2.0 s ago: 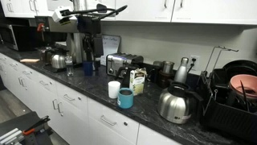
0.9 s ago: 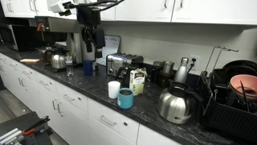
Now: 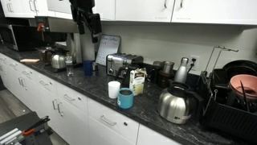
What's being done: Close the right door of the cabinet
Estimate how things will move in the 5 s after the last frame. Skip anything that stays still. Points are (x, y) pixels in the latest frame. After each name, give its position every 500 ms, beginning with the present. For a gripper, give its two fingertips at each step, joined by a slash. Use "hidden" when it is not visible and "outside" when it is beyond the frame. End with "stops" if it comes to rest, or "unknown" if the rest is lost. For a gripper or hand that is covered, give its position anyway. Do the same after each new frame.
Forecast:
black robot gripper: (82, 34)/(95, 42) (77, 9)/(90, 20) (74, 4)/(88, 17) outside outside outside outside outside outside outside outside

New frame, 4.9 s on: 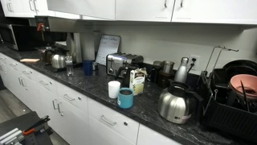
white cabinet door: (85, 8) (85, 8) (85, 8) (85, 8) (85, 8) (85, 8) (85, 8) (87, 9) (90, 9) (92, 9) (94, 9)

